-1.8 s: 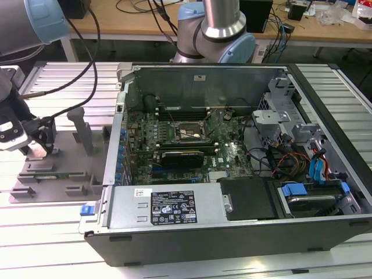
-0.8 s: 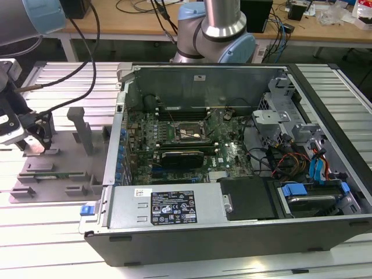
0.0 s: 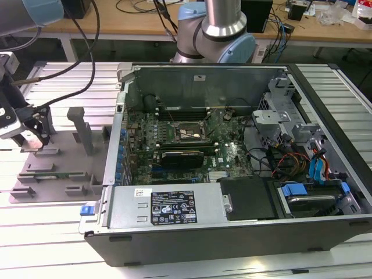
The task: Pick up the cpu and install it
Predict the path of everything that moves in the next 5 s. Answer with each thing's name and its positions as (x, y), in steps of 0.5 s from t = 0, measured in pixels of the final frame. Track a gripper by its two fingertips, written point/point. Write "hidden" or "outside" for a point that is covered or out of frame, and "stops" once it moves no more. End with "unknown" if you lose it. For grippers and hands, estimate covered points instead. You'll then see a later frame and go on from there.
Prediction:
square silver CPU: (32, 144) (30, 141) (29, 139) (27, 137) (25, 133) (22, 128) (19, 123) (15, 118) (12, 113) (7, 107) (1, 93)
gripper: (49, 145)/(28, 147) (48, 144)/(28, 146) (48, 143)/(27, 145) (46, 140)/(25, 141) (43, 135)/(21, 137) (40, 131)/(18, 132) (38, 127)/(15, 129) (35, 122)/(12, 124) (32, 118)/(9, 120) (28, 112)/(4, 113) (20, 99)/outside

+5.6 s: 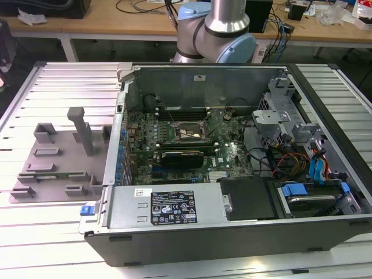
square silver CPU: (0, 82) hidden hidden (0, 73) (14, 73) (34, 73) (53, 73) (77, 73) (103, 73) (121, 73) (142, 75)
gripper: (14, 89)/outside (9, 82)/outside (9, 79)/outside (21, 79)/outside (39, 79)/(11, 80) (55, 78)/(28, 80) (72, 78)/(45, 80) (90, 78)/(64, 79) (117, 78)/(91, 79) (138, 78)/(112, 79) (155, 78)/(130, 79)

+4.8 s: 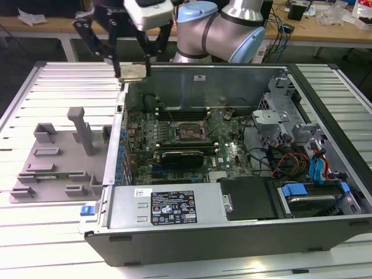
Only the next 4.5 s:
square silver CPU: (133, 73) (156, 79) (174, 87) (180, 92) (184, 97) (187, 101) (191, 104) (192, 105) (192, 108) (191, 110)
gripper: (148, 78)/(123, 79) (174, 83)/(150, 84) (187, 91)/(164, 92) (192, 96)/(170, 98) (194, 98)/(172, 100) (197, 103)/(176, 105) (201, 106)/(181, 107) (201, 107)/(182, 108) (201, 108)/(182, 110) (200, 111)/(182, 113)

